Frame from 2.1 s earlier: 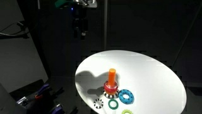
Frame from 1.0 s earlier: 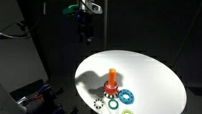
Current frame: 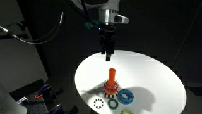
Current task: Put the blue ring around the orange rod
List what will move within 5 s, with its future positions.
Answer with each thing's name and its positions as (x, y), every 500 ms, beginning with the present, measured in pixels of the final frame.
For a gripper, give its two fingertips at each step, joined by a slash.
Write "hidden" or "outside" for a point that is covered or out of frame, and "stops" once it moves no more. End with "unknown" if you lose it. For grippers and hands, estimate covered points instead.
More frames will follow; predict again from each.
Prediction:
gripper: (107, 61)/(103, 55) (118, 75)/(116, 66) (125, 87)/(124, 77) (126, 94)/(125, 84) (125, 97)/(124, 87) (125, 97)/(125, 87) (125, 99)/(125, 89) (129, 104)/(130, 93) (133, 109)/(134, 97) (133, 112)/(134, 101) (133, 111)/(133, 99)

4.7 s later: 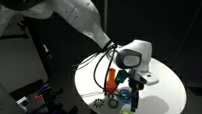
blue ring: (126, 97) (126, 97) (126, 97) (126, 97) (126, 97) (126, 97) (126, 97) (127, 98) (129, 100) (131, 100) (135, 95)
gripper: (133, 111)/(134, 100) (132, 110)/(133, 99) (131, 108)/(131, 98) (131, 108)/(130, 97) (130, 109)/(129, 98) (129, 109)/(128, 99) (129, 110)/(129, 99) (130, 111)/(131, 99) (131, 111)/(131, 100) (131, 108)/(131, 103) (133, 103)/(134, 99)

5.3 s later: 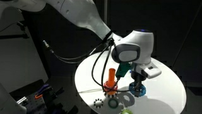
blue ring: (137, 89) (132, 79) (126, 69) (121, 63) (118, 64) (116, 66) (114, 67) (113, 69) (113, 70) (114, 71) (114, 72)
gripper: (136, 97)/(137, 93) (138, 81)/(138, 77) (130, 70)/(129, 66) (122, 68)/(121, 66) (117, 70)/(116, 67) (116, 72)/(115, 69) (116, 73)/(114, 70) (114, 75)/(113, 72) (115, 75)/(113, 73) stops

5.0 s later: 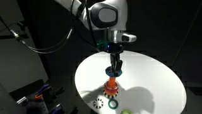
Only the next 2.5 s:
blue ring: (114, 72) (112, 81) stops
gripper: (116, 77)/(114, 73) (117, 77)/(113, 70) (116, 78)/(111, 70) (115, 74)/(108, 68) (111, 71)/(104, 65) (110, 69)/(102, 63)

